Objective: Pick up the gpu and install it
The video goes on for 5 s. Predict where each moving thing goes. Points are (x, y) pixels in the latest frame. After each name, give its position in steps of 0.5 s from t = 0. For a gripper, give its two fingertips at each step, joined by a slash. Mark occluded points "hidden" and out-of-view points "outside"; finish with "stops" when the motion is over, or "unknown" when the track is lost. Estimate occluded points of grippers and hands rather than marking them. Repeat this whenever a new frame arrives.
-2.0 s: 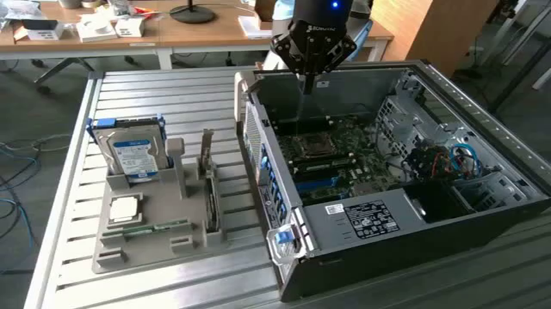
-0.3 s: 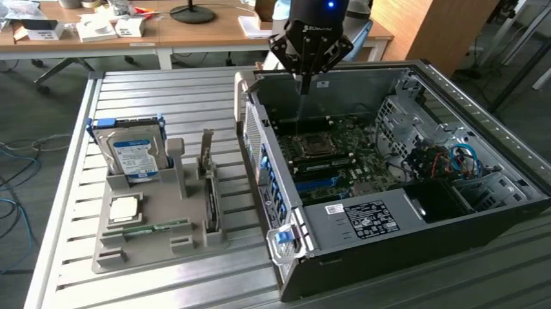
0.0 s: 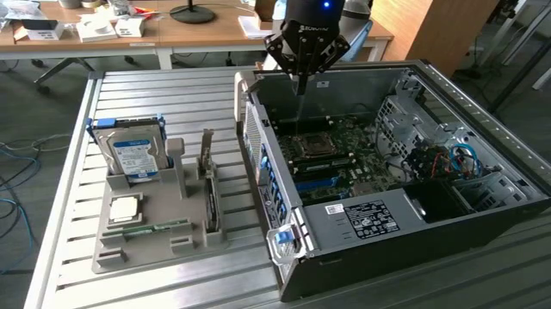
gripper: (295, 106)/(294, 106) (286, 107)/(286, 107) (277, 107)/(277, 107) (268, 108)/(268, 108) (259, 109)/(258, 109) (249, 110)/(249, 110) (240, 111)/(240, 111) (231, 112)/(231, 112) (222, 113)/(222, 113) (214, 114)/(214, 114) (209, 115)/(209, 115)

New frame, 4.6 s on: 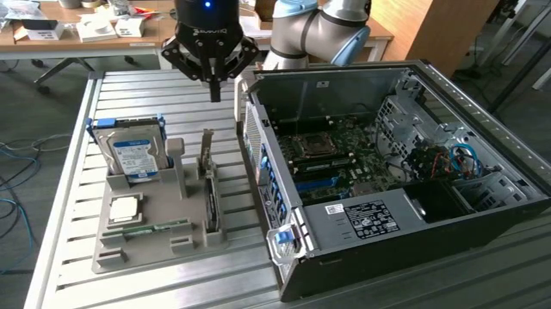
gripper: (213, 114)/(213, 114) (209, 115)/(209, 115) (210, 116)/(209, 116) (209, 121)/(209, 121) (209, 126)/(208, 126) (208, 132)/(207, 132) (206, 137)/(206, 137) (204, 141)/(203, 141) stops

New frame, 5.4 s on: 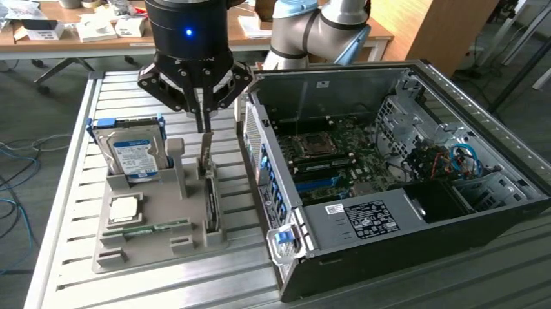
gripper: (203, 145)/(202, 145) (212, 144)/(194, 146) (216, 144)/(190, 146) (218, 144)/(187, 146) (218, 147)/(188, 150) (218, 151)/(188, 154) (218, 155)/(189, 158) (218, 159)/(189, 161) (218, 162)/(189, 165) (218, 166)/(189, 168) (217, 170)/(190, 172)

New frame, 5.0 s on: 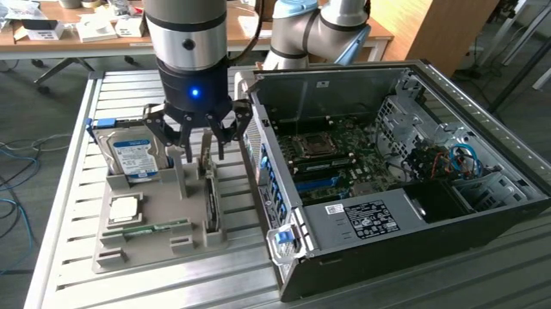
gripper: (217, 170)/(190, 172) (217, 173)/(190, 176) (217, 177)/(190, 179) (217, 180)/(190, 182) (217, 182)/(191, 185) (217, 184)/(191, 186) (217, 186)/(191, 188) (218, 186)/(192, 188) (220, 187)/(193, 190) (220, 190)/(194, 193) (220, 193)/(194, 195)

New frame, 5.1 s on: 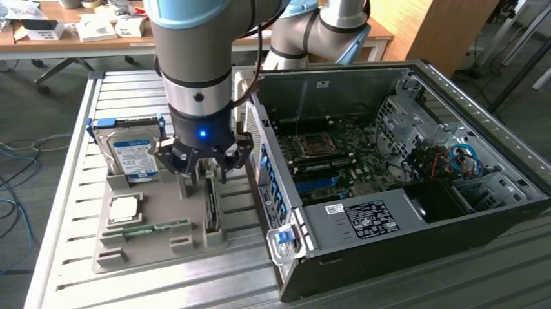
gripper: (220, 193)/(194, 195) (220, 196)/(194, 198) (220, 198)/(195, 201) (220, 200)/(195, 203) (219, 202)/(195, 204) (219, 203)/(195, 206) (219, 204)/(195, 206) stops

